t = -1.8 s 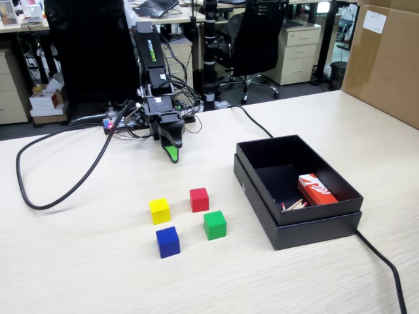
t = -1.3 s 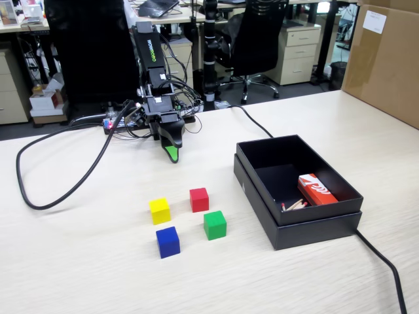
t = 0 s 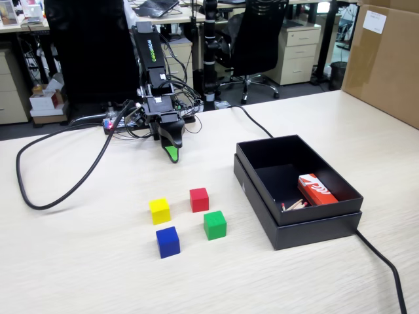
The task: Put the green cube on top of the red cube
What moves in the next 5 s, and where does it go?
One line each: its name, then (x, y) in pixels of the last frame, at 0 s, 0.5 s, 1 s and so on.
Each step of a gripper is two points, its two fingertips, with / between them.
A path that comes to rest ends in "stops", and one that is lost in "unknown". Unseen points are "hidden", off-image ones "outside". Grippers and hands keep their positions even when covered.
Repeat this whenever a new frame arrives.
green cube: (215, 225) (215, 225) (215, 225) (215, 225) (215, 225) (215, 225) (213, 217) (208, 198) (203, 180) (198, 170) (197, 177)
black robot gripper: (175, 162)/(179, 147) (175, 162)/(179, 147) (175, 143)/(178, 136) (189, 154)/(195, 154) (199, 179)/(207, 185) (208, 205)/(218, 217) (211, 214)/(221, 229) (206, 196)/(213, 210) (201, 179)/(206, 191) (197, 170)/(199, 182) (196, 177)/(198, 189)

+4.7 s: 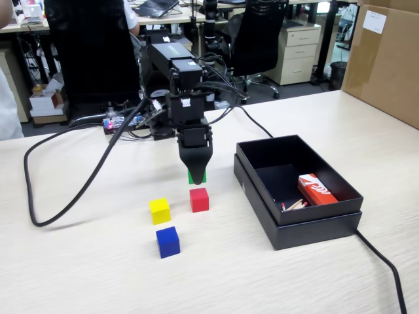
green cube: (197, 172) (198, 181) (196, 183) (197, 185) stops
black robot gripper: (196, 173)/(198, 184) (196, 180)/(198, 192) (195, 183)/(197, 196) (196, 185)/(198, 197) (198, 186)/(201, 199) (199, 186)/(203, 200) (196, 172)/(200, 184) (188, 151)/(194, 156) (183, 155)/(190, 153) (177, 158)/(185, 150) (174, 161)/(181, 148)

